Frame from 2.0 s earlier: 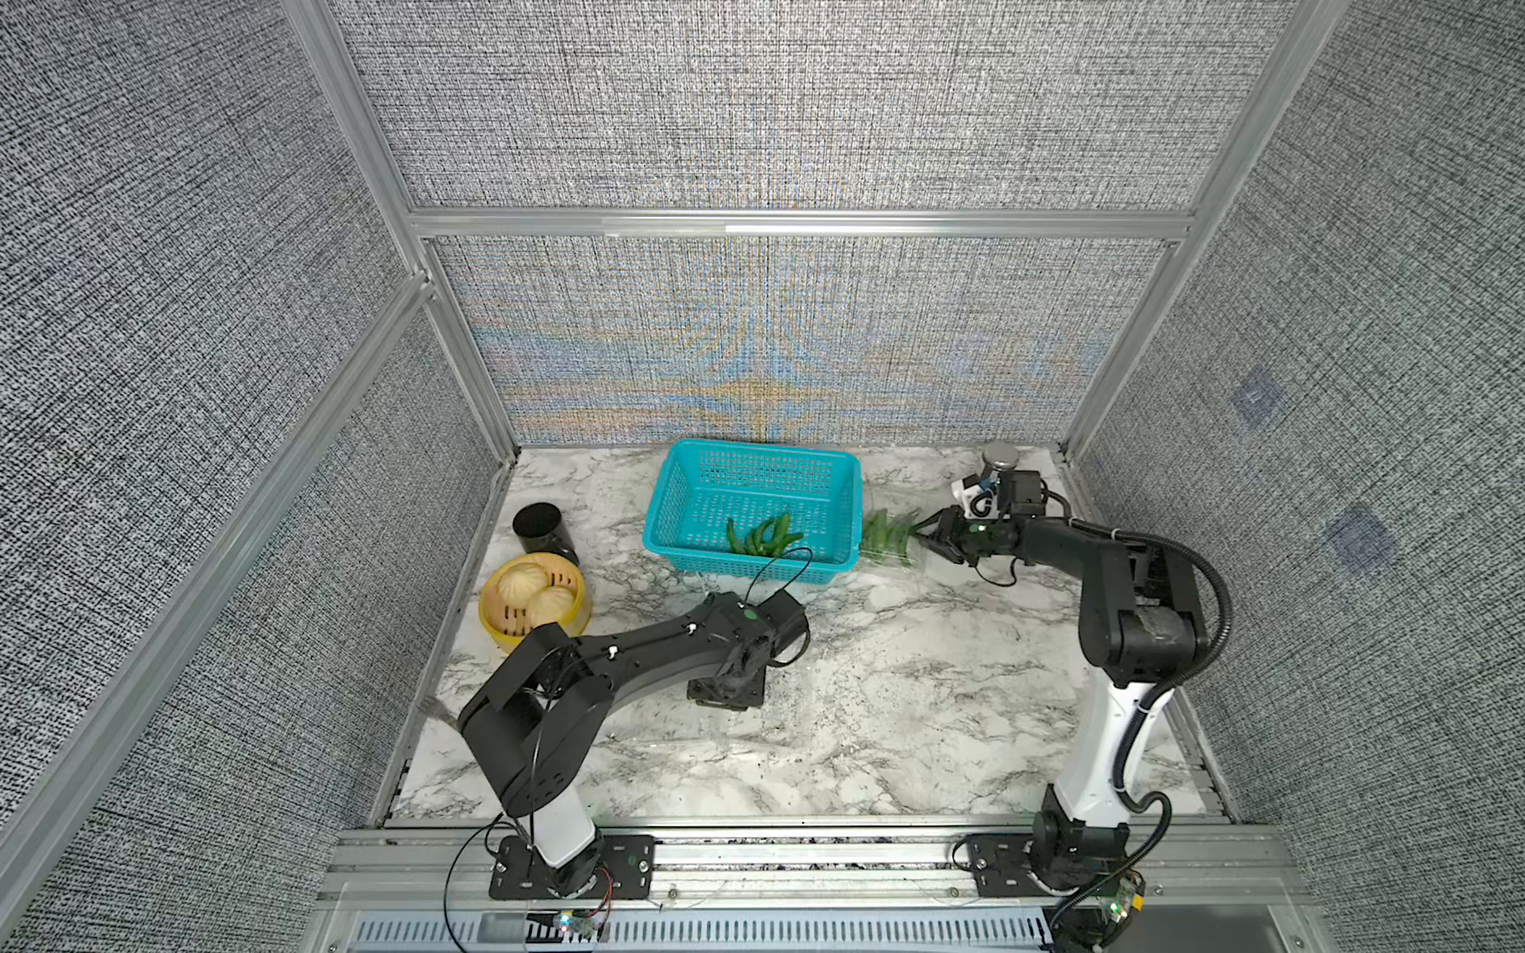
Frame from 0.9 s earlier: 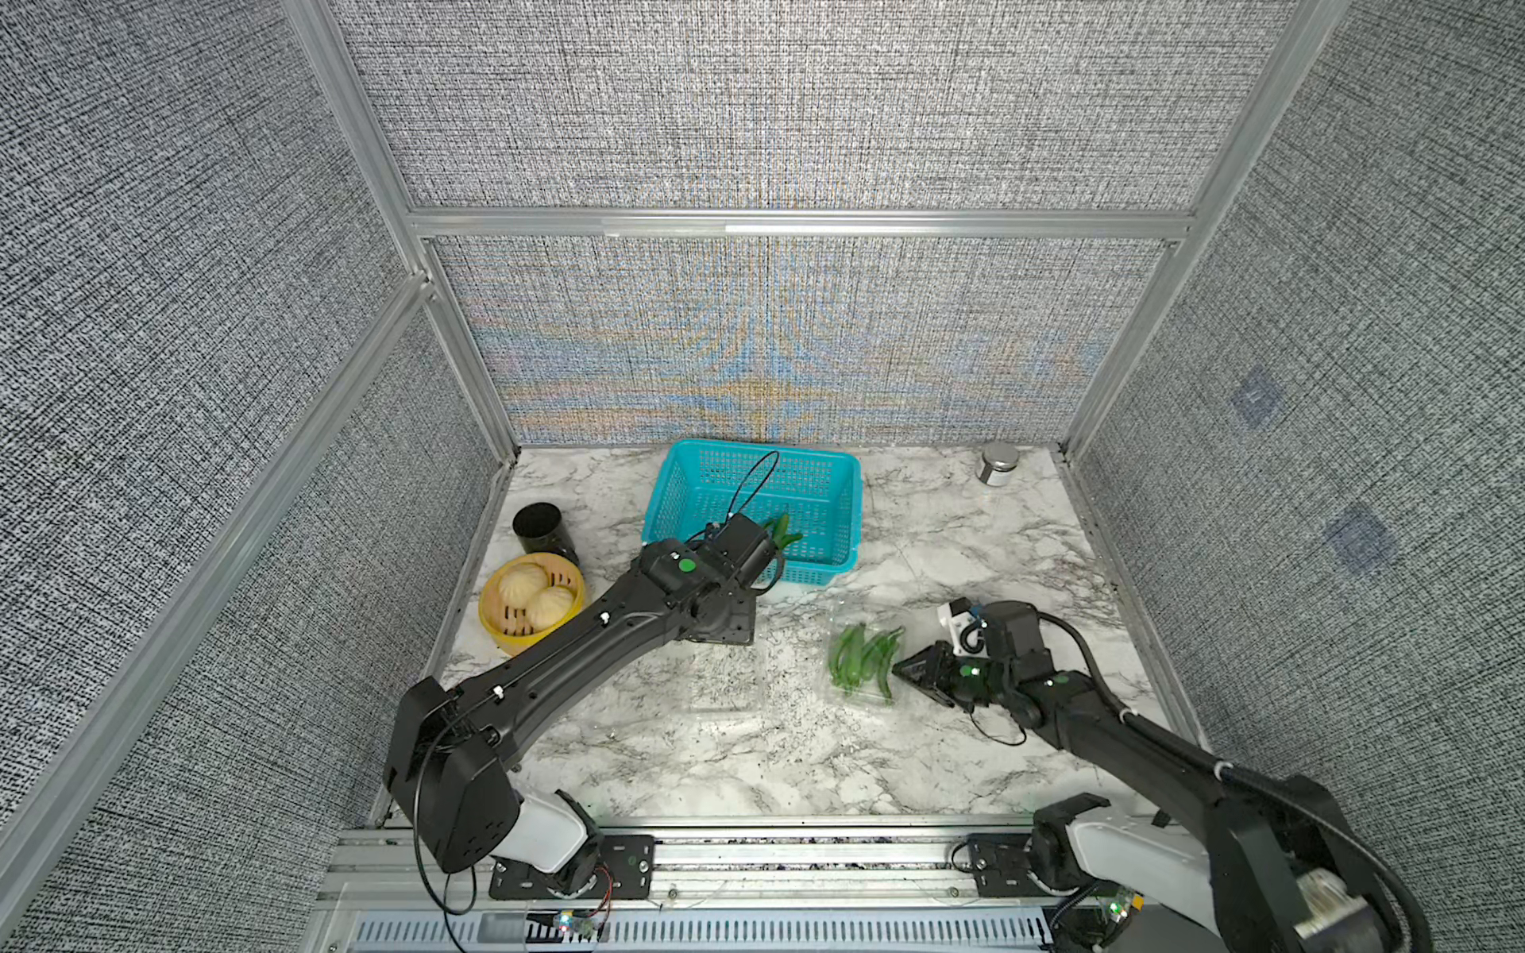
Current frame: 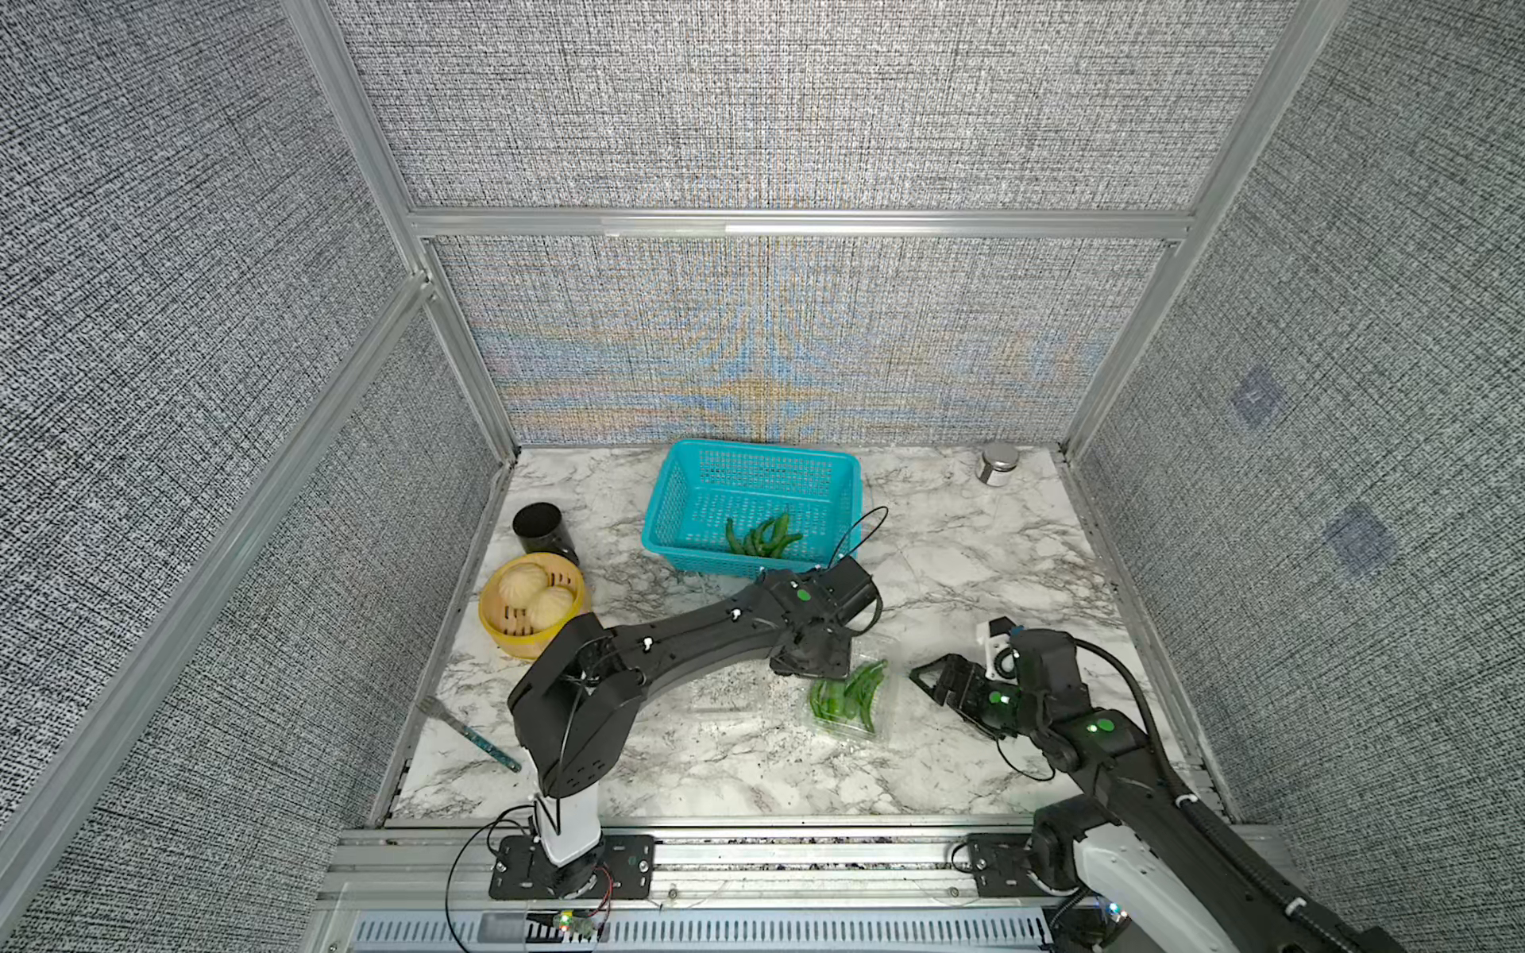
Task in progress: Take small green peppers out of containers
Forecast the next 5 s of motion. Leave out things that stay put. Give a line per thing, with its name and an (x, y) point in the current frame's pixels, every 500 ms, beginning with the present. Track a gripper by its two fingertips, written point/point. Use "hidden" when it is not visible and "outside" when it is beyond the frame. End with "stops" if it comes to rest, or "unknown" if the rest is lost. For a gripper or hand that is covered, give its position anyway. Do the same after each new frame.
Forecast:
robot's left gripper: (803, 665)/(838, 669) (817, 670)/(831, 671) (811, 670)/(821, 671) (808, 669)/(816, 670) (799, 678)/(806, 679) (803, 657)/(826, 660) (819, 659)/(851, 657) (833, 669)/(868, 668) (795, 624)/(845, 629) (804, 643)/(847, 645) (817, 662)/(854, 658)
robot's right gripper: (910, 675)/(944, 699) (909, 683)/(921, 698) (907, 678)/(915, 689) (898, 675)/(905, 684) (881, 659)/(888, 666) (878, 660)/(889, 669) (870, 675)/(883, 683) (882, 688)/(898, 696) (895, 704)/(908, 716) (884, 678)/(895, 690) (881, 663)/(893, 674)

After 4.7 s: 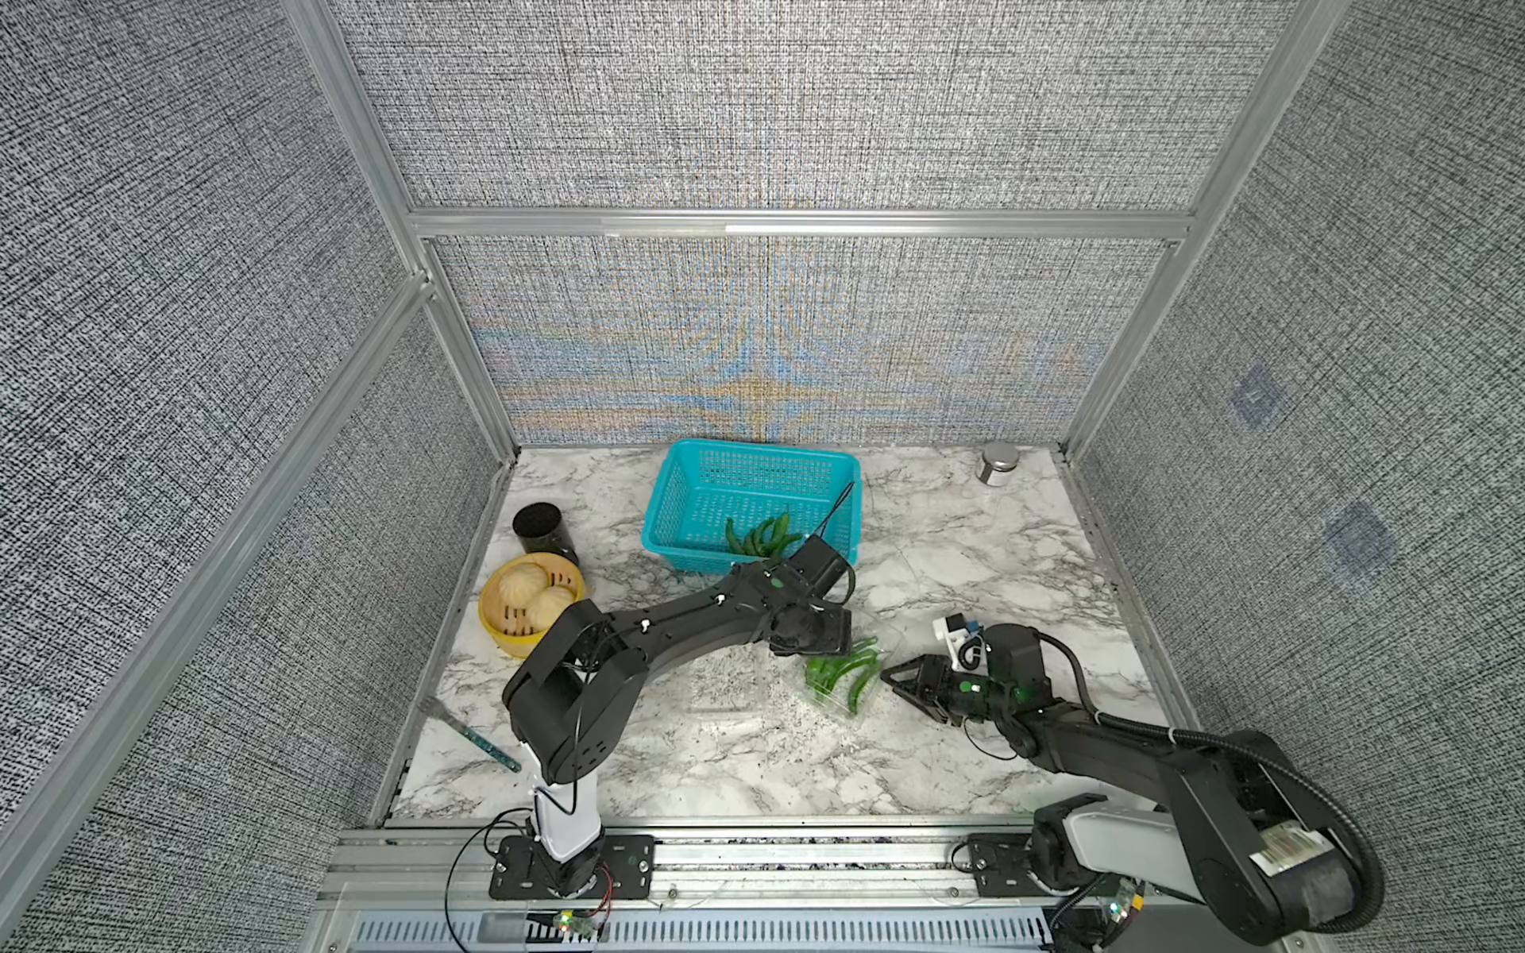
robot's left gripper: (812, 648)/(852, 647) (827, 670)/(863, 664) (835, 679)/(868, 670) (840, 682)/(864, 675) (829, 674)/(842, 673) (826, 666)/(844, 664) (840, 676)/(864, 669) (849, 670)/(864, 666) (836, 676)/(838, 676) stops
robot's right gripper: (881, 675)/(891, 687) (881, 659)/(894, 669) (880, 647)/(895, 655) (878, 652)/(893, 659) (876, 661)/(890, 666) (876, 674)/(888, 679) (876, 681)/(886, 686) (868, 682)/(883, 689) (867, 674)/(887, 682) (870, 670)/(878, 676) (851, 657)/(862, 665)

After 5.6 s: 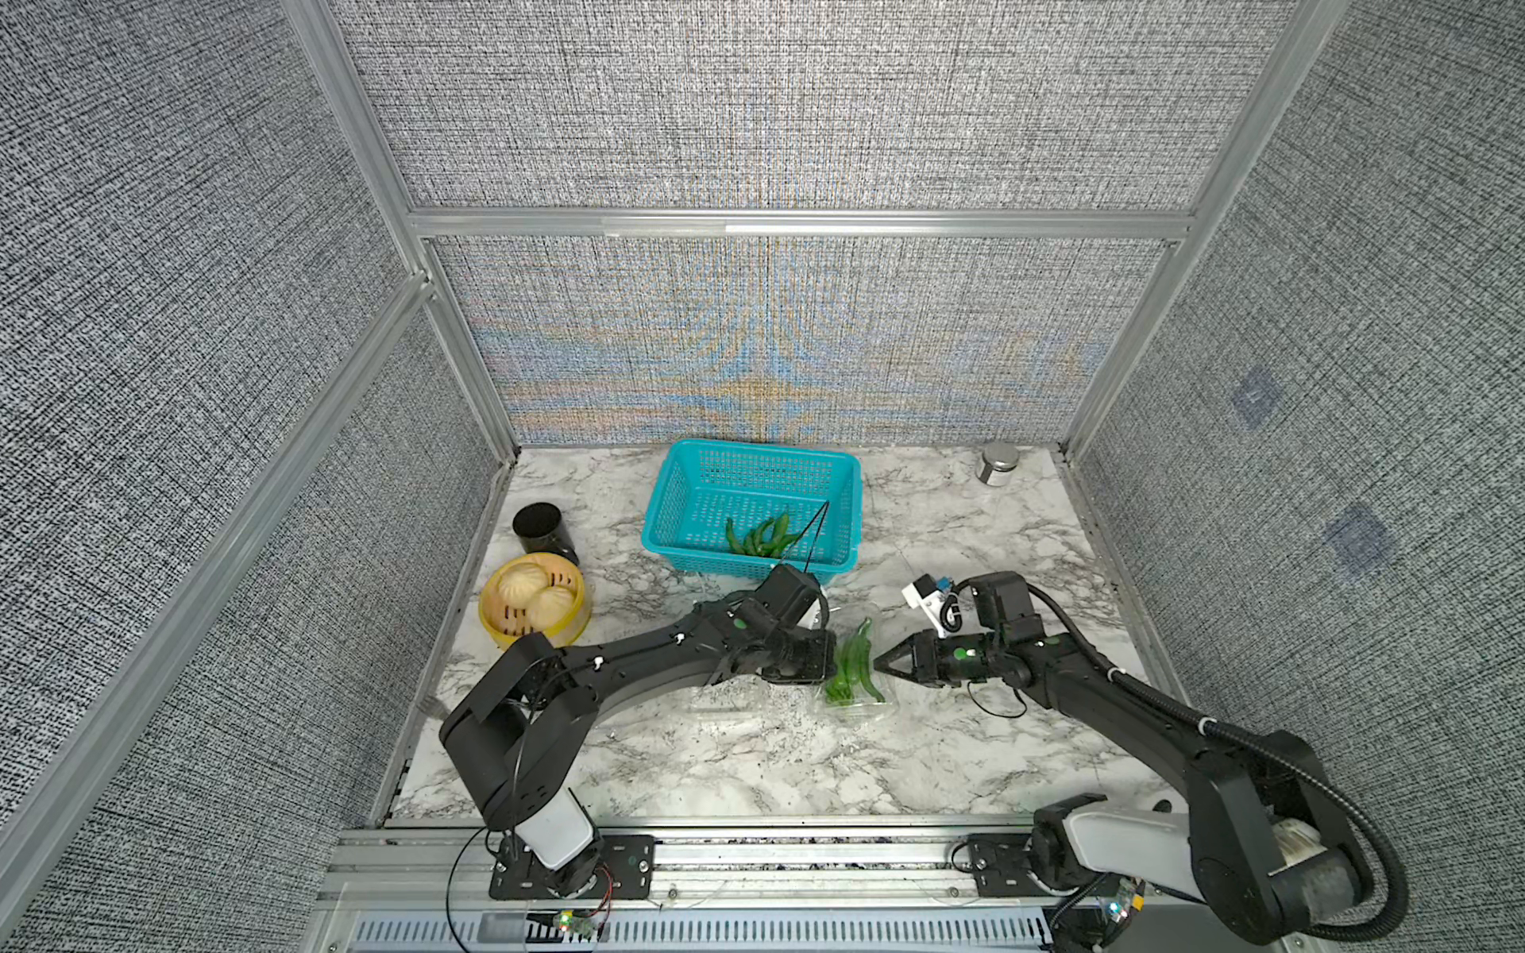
clear plastic clamshell container: (855, 662) (849, 676) (847, 681) (846, 679) (846, 661) (846, 641) (848, 640) (860, 634) (867, 624) stops
small green peppers: (843, 669) (835, 685) (833, 693) (833, 692) (836, 673) (839, 649) (841, 649) (853, 643) stops
small green peppers: (858, 662) (850, 681) (848, 691) (849, 689) (851, 668) (851, 641) (853, 642) (864, 636) stops
small green peppers: (851, 667) (841, 685) (838, 693) (839, 692) (842, 672) (843, 646) (846, 647) (857, 641) stops
robot's left gripper: (835, 672)/(836, 672) (820, 673)/(829, 673) (823, 671)/(863, 666) (857, 662)/(868, 658) (843, 653)/(845, 653) (843, 623)/(844, 622) (841, 631)/(841, 630) (848, 629)/(848, 629) (855, 626)/(856, 625) (862, 624)/(862, 623) (878, 643)/(895, 620)
robot's right gripper: (875, 664)/(878, 665) (882, 674)/(886, 676) (870, 672)/(881, 676) (863, 663)/(876, 667) (890, 660)/(912, 664) (888, 708)/(909, 722) (881, 675)/(902, 694) (877, 674)/(899, 692) (872, 670)/(898, 687) (880, 668)/(910, 682) (889, 653)/(923, 661)

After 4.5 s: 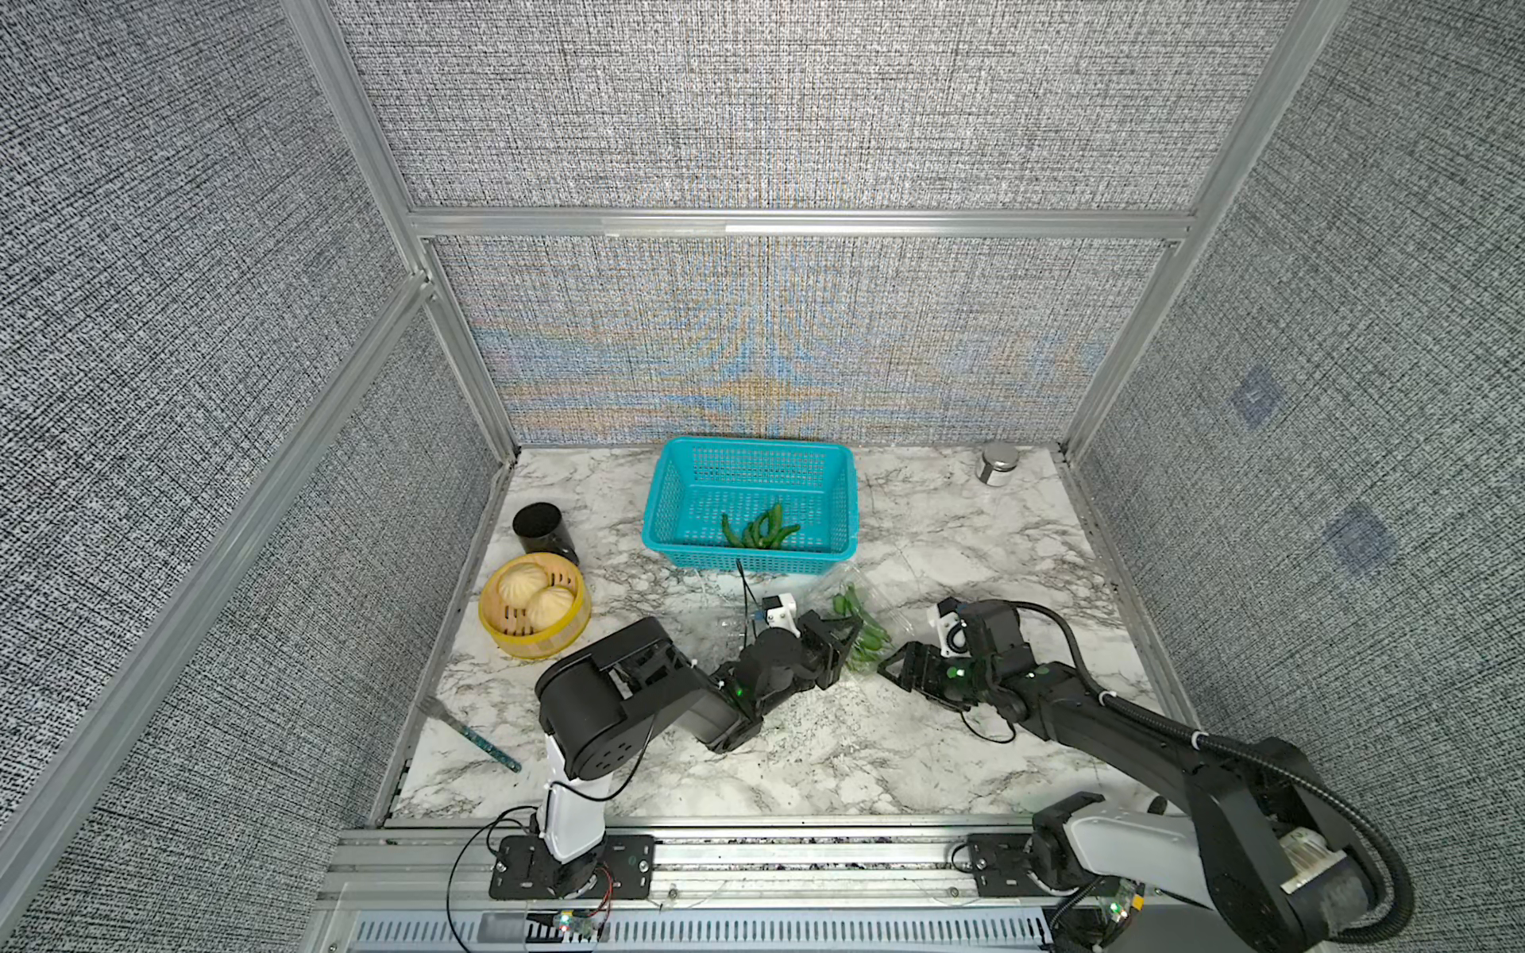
clear plastic clamshell container: (867, 622) (877, 627) (900, 625) (913, 625) (917, 629) stops
small green peppers: (855, 634) (858, 639) (873, 632) (875, 628) (872, 627) (872, 627) (872, 625) (874, 619) (882, 614) (875, 577) (829, 494)
small green peppers: (867, 627) (872, 634) (891, 628) stops
robot's left gripper: (862, 624)/(862, 623) (878, 643)/(895, 620) (882, 626)/(920, 602) (920, 594)/(962, 570) (854, 585)/(894, 580) (777, 625)/(814, 621) (754, 644)/(791, 640) (756, 646)/(792, 643) (759, 644)/(794, 640) (758, 634)/(793, 630) (740, 621)/(776, 616)
robot's right gripper: (880, 668)/(910, 682) (889, 653)/(923, 661) (912, 639)/(949, 643) (945, 623)/(989, 629) (938, 595)/(982, 600) (855, 593)/(889, 591) (848, 607)/(870, 605) (863, 618)/(874, 616) (866, 612)/(875, 610) (872, 563)/(881, 561) (826, 464)/(835, 462)

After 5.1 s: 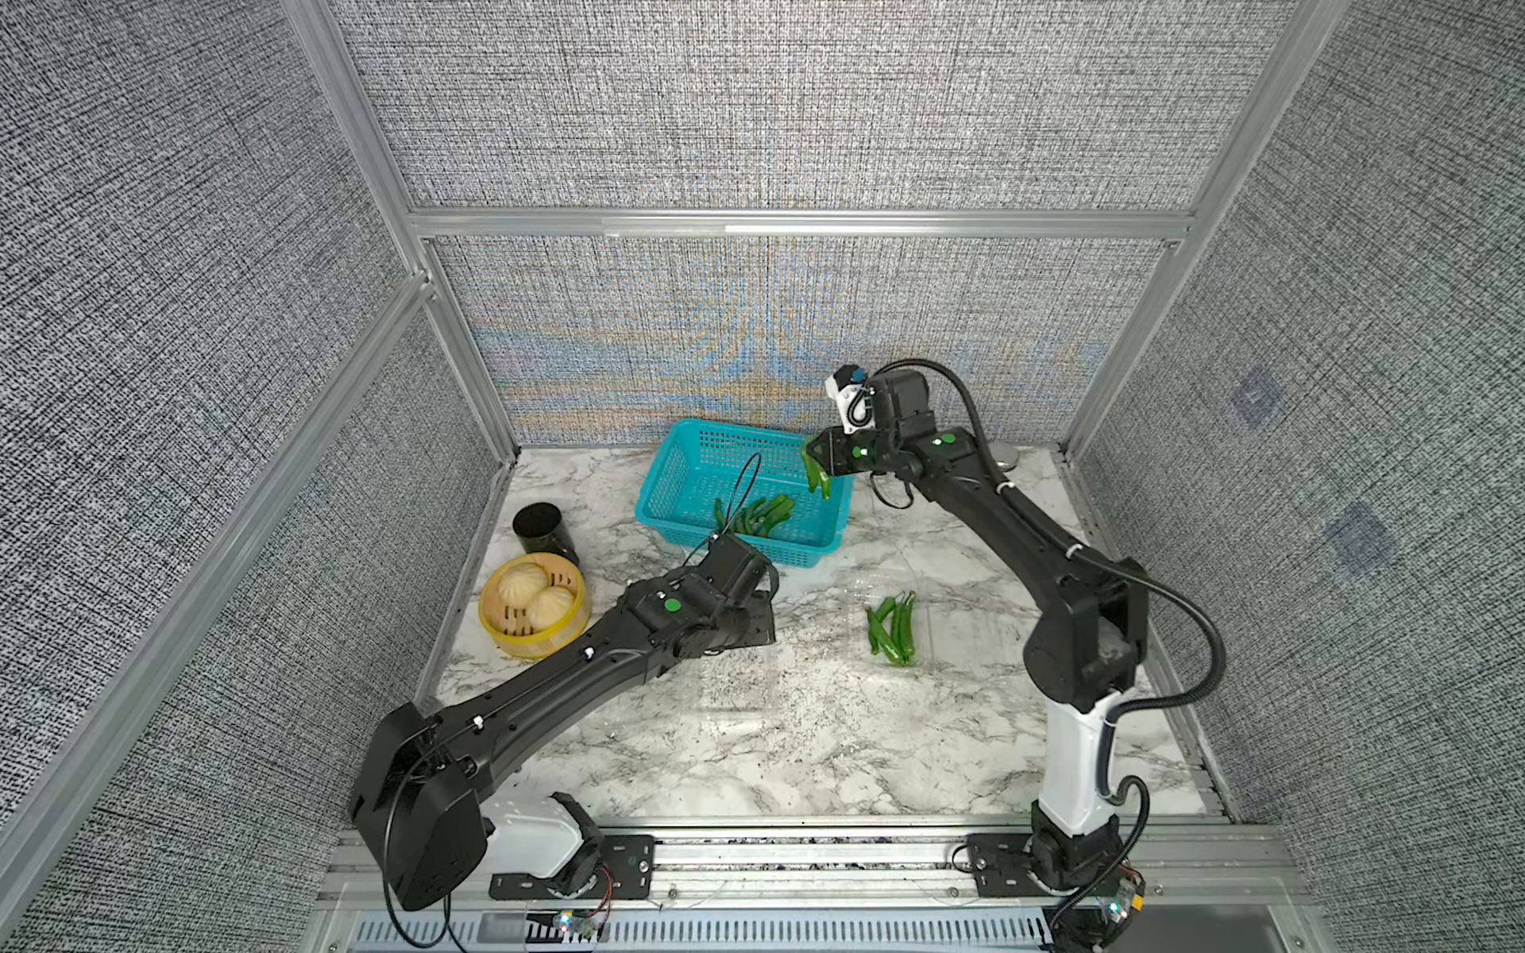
small green peppers: (817, 472) (790, 502) (786, 515) stops
small green peppers: (896, 627) (896, 627) (896, 627) (896, 627) (896, 627) (894, 627) (891, 618) (887, 562) (825, 506) (783, 491) (780, 511)
robot's right gripper: (810, 448)/(818, 447) (765, 469)/(776, 469) (796, 434)/(836, 429) (878, 572)/(920, 565) (856, 641)/(886, 633) (867, 645)/(885, 639) (874, 625)/(882, 622) (881, 559)/(888, 557) (803, 455)/(809, 454) (769, 489)/(777, 488) (787, 465)/(822, 461)

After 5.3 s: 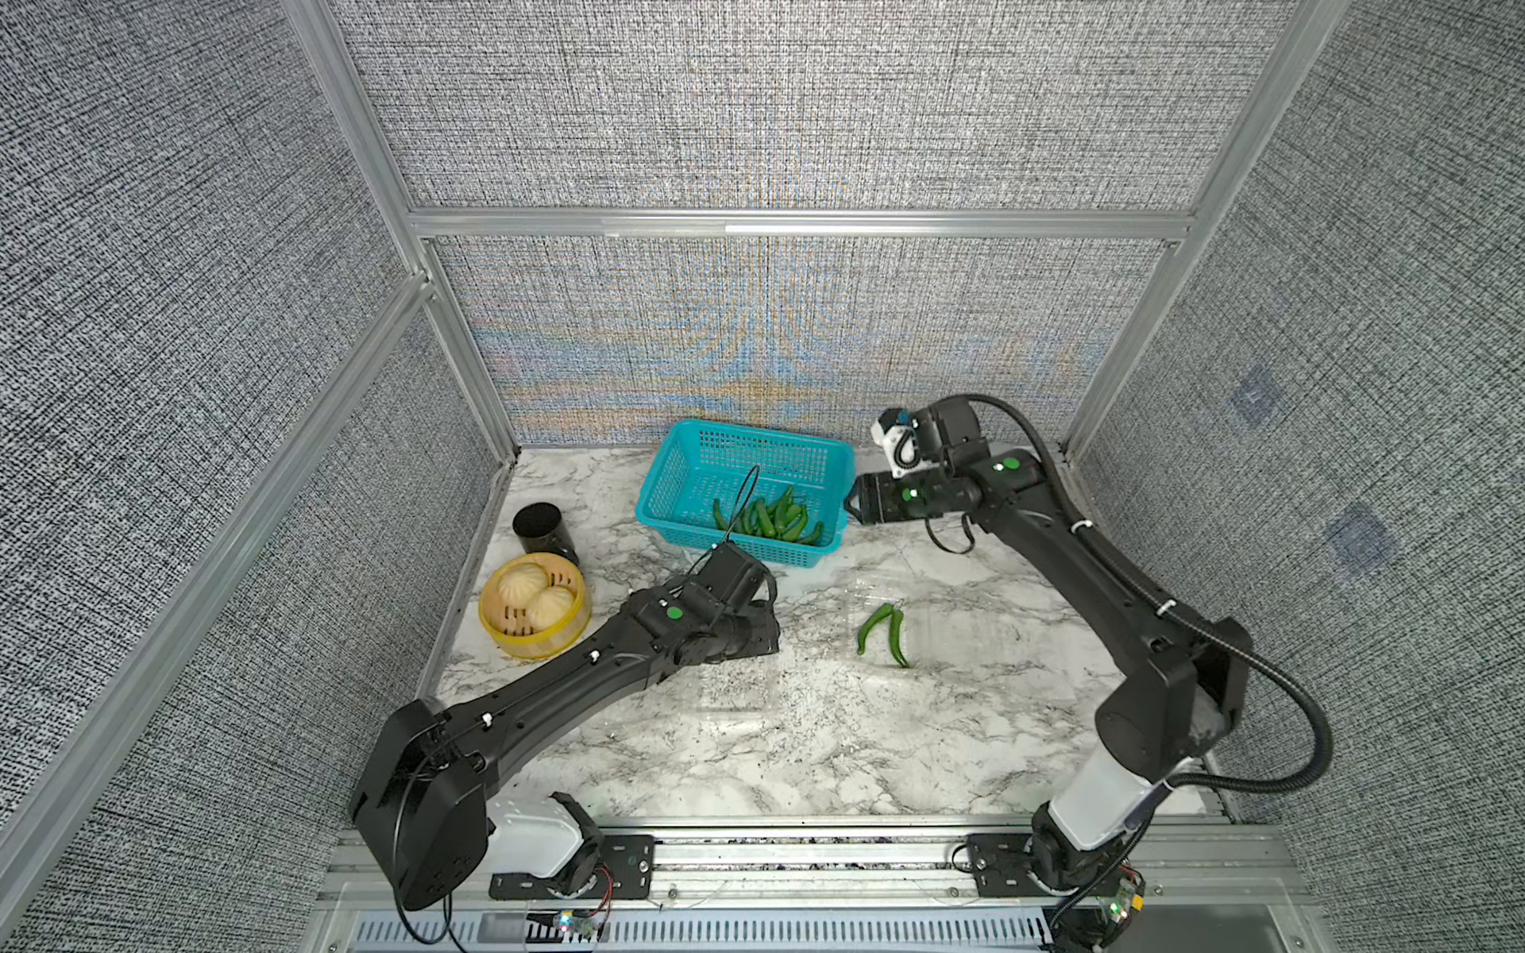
small green peppers: (884, 631) (884, 631) (880, 631) (882, 628) (885, 601) (859, 530) (780, 469) (770, 493) (770, 507) stops
robot's left gripper: (743, 635)/(777, 630) (747, 637)/(781, 632) (743, 640)/(778, 634) (744, 641)/(778, 635) (744, 640)/(778, 635) (745, 638)/(779, 632) (734, 634)/(769, 629) (729, 639)/(764, 633) (688, 614)/(739, 606) (560, 590)/(628, 578) (551, 592)/(611, 584)
robot's right gripper: (847, 503)/(886, 498) (857, 628)/(894, 630) (849, 628)/(880, 632) (866, 637)/(870, 637) (872, 611)/(874, 611) (860, 545)/(861, 544) (769, 477)/(770, 477) (758, 509)/(773, 509) (833, 453)/(878, 453) (938, 601)/(992, 597) (949, 607)/(1003, 603)

